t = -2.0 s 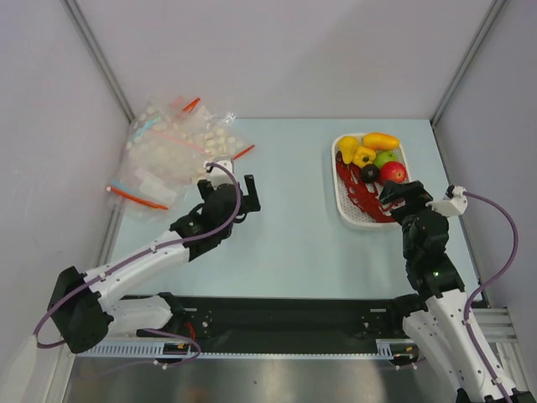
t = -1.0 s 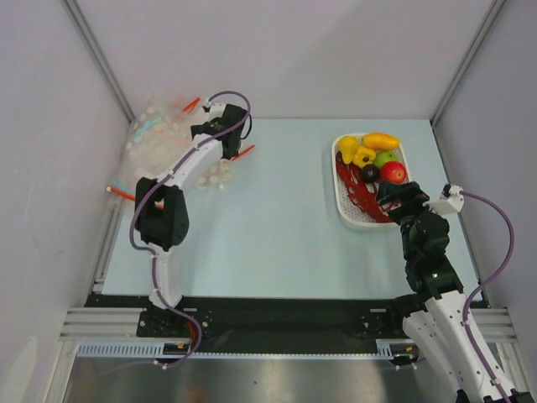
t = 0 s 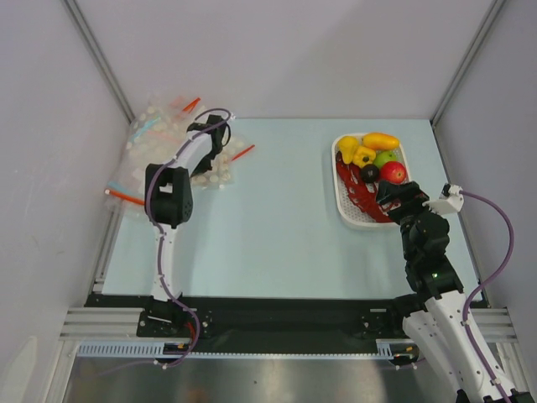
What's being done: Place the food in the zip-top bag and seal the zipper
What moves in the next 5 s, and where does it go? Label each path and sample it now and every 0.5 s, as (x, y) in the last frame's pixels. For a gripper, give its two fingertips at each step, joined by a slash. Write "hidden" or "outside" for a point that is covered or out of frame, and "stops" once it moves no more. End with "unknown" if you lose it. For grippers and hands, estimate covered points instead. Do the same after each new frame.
clear pink-dotted zip bag with pink zipper: (164, 159) (158, 146) (168, 160) (200, 173) (237, 173) (244, 172) (244, 172) (244, 172) (245, 172) (248, 171) (261, 180)
clear zip bag with orange zipper: (145, 181) (155, 162) (153, 182) (155, 204) (155, 210) stops
clear zip bag with blue zipper: (145, 170) (149, 155) (146, 171) (148, 186) stops
robot's left gripper: (188, 176)/(188, 176) (167, 145)/(167, 145) (145, 131)/(145, 131) (138, 123)/(138, 123) (149, 150)/(170, 136) (206, 204)/(223, 185) (222, 193)/(236, 172) (224, 201)/(238, 180) (232, 201)/(241, 189) (236, 187)/(236, 187) (248, 162)/(248, 162)
robot's right gripper: (382, 180)/(403, 196) (382, 180)/(403, 196) (382, 180)/(403, 196) (382, 180)/(403, 196) (379, 180)/(400, 195) (375, 180)/(397, 193) (375, 179)/(396, 193) (375, 179)/(396, 193) (375, 179)/(396, 193) (369, 180)/(391, 192) (352, 184)/(374, 188)

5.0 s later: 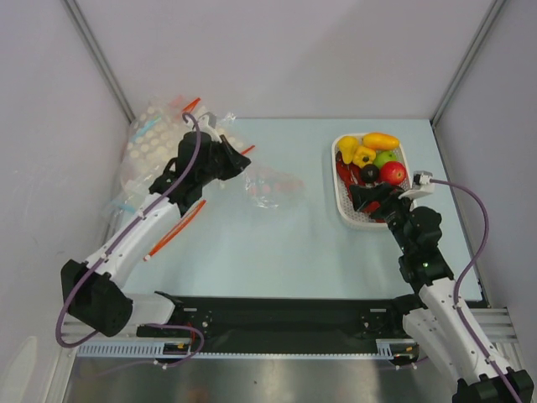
clear pink-dotted zip bag with pink zipper: (262, 181) (257, 208) (258, 211) (270, 217) (274, 213) (281, 213) (284, 215) (286, 212) (291, 208) (294, 213) (294, 214)
robot's left gripper: (249, 161)/(249, 161) (249, 185)/(249, 185) (250, 188)/(250, 188) (265, 201)/(265, 201) (264, 203)/(264, 203) (276, 207)/(276, 207) (274, 208)/(278, 208) (238, 190)/(264, 193) (234, 193)/(261, 201) (250, 192)/(275, 211) (265, 199)/(281, 212)
robot's right gripper: (351, 185)/(373, 188) (338, 189)/(358, 188) (278, 232)/(298, 211) (272, 235)/(294, 210) (271, 237)/(292, 211) (264, 240)/(287, 216) (280, 219)/(281, 219) (311, 193)/(311, 193) (318, 194)/(318, 194) (318, 198)/(318, 198) (319, 198)/(319, 198)

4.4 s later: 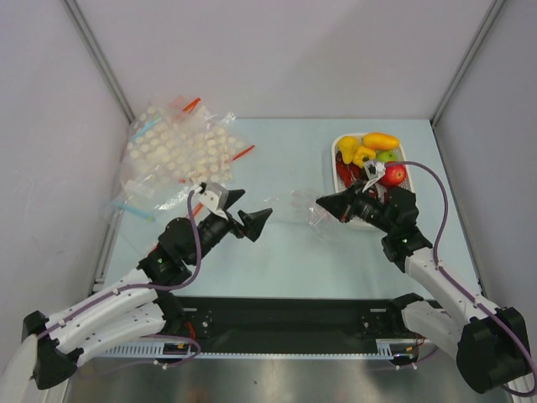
clear pink-dotted zip bag with pink zipper: (294, 213) (294, 214) (294, 215) (289, 222) (283, 219) (283, 208) (281, 205) (281, 204) (272, 198) (270, 188) (276, 187)
robot's left gripper: (246, 191)/(271, 208) (262, 197)/(284, 214) (285, 210)/(285, 210) (274, 201)/(274, 201) (259, 200)/(259, 200) (250, 203)/(250, 203) (248, 203)/(248, 203) (247, 203)/(247, 203) (235, 201)/(259, 195) (245, 195)/(266, 199) (269, 202)/(290, 214)
robot's right gripper: (318, 199)/(318, 199) (319, 198)/(319, 198) (317, 199)/(318, 198) (299, 211)/(315, 200) (284, 230)/(302, 210) (264, 243)/(277, 224) (259, 254)/(269, 232) (263, 243)/(267, 236) (270, 231)/(270, 231) (288, 211)/(288, 211) (289, 210)/(289, 210)

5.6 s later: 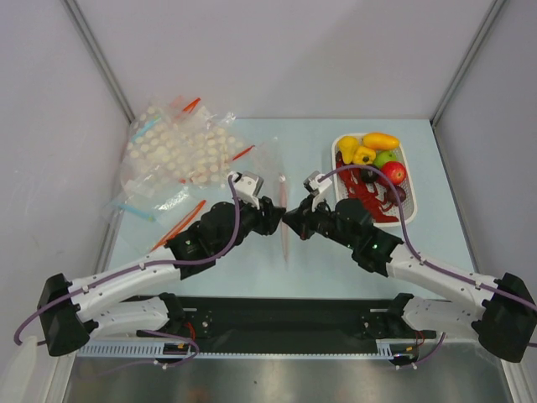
clear pink-dotted zip bag with pink zipper: (273, 191) (278, 189) (281, 187) (285, 187) (265, 193) (265, 200) (265, 207) (262, 213) (252, 217) (250, 218) (258, 215)
robot's left gripper: (271, 202)/(285, 208) (276, 204)/(276, 204) (274, 203)/(279, 205) (274, 205)/(277, 206) (254, 196)/(254, 196) (272, 208)/(272, 208) (270, 208)/(270, 208) (273, 208)/(273, 208) (276, 209)/(276, 209) (261, 202)/(261, 202) (268, 210)/(268, 210)
robot's right gripper: (281, 216)/(281, 216) (283, 212)/(283, 212) (292, 204)/(292, 204) (296, 204)/(296, 204) (288, 206)/(288, 206) (283, 209)/(283, 209) (304, 210)/(305, 210) (292, 210)/(304, 209) (285, 210)/(299, 208) (289, 209)/(308, 208) (287, 208)/(309, 204)

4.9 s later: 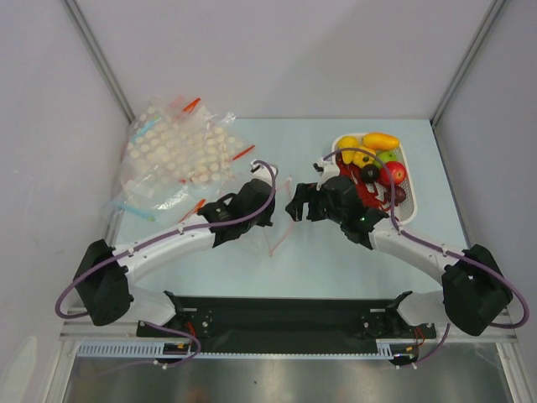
clear pink-dotted zip bag with pink zipper: (258, 215) (258, 215) (258, 215) (256, 212) (256, 212) (255, 212) (254, 212) (253, 212) (254, 212) (261, 212) (268, 210)
yellow pear: (347, 149) (347, 149) (347, 149) (348, 150) (349, 150) (356, 149) (340, 165) (296, 197) (281, 211) (281, 216) (282, 218)
robot's left gripper: (268, 210)/(268, 210) (269, 210)/(269, 210) (269, 210)/(269, 210) (267, 206)/(267, 206) (268, 206)/(268, 206) (267, 206)/(267, 206) (263, 206)/(263, 206) (261, 204)/(261, 204) (263, 204)/(263, 204) (272, 206)/(272, 206) (291, 213)/(291, 213)
robot's right gripper: (287, 208)/(308, 204) (310, 192)/(332, 191) (340, 162)/(366, 170) (343, 148)/(368, 158) (339, 140)/(358, 149) (351, 151)/(361, 155) (340, 167)/(351, 170) (294, 204)/(303, 200) (279, 217)/(287, 212) (277, 221)/(286, 218) (289, 215)/(297, 214)

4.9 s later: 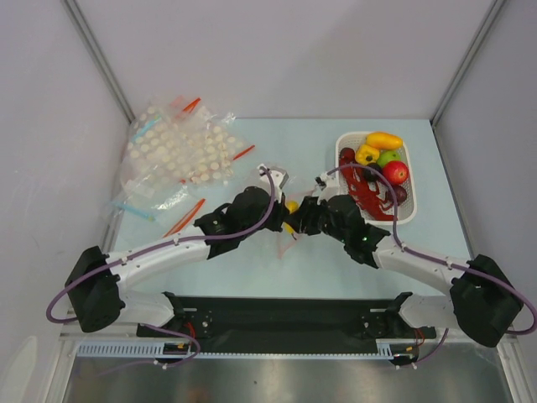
clear pink-dotted zip bag with pink zipper: (270, 209) (260, 212) (250, 208) (246, 206) (245, 207) (245, 207) (245, 207) (245, 207) (249, 210) stops
yellow pear: (289, 215) (255, 229) (243, 229) (241, 228) (240, 228) (240, 228) (240, 228) (240, 228) (243, 230) (246, 230) (249, 230)
dark round fruit: (373, 172) (373, 172) (373, 172) hidden hidden hidden hidden hidden (309, 188) hidden hidden
robot's left gripper: (289, 212)/(289, 212) (284, 213)/(284, 213) (259, 199)/(259, 199) (255, 200)/(255, 200) (254, 200)/(254, 200) (254, 200)/(254, 200) (254, 200)/(254, 200) (254, 200)/(254, 200) (261, 205)/(261, 205) (265, 207)/(265, 207) (271, 207)/(271, 207)
robot's right gripper: (286, 218)/(295, 217) (288, 209)/(307, 208) (325, 184)/(345, 189) (357, 167)/(382, 182) (359, 160)/(382, 174) (363, 158)/(381, 170) (369, 162)/(381, 171) (373, 157)/(385, 166) (313, 175)/(326, 178) (279, 207)/(290, 201) (276, 206)/(287, 200)

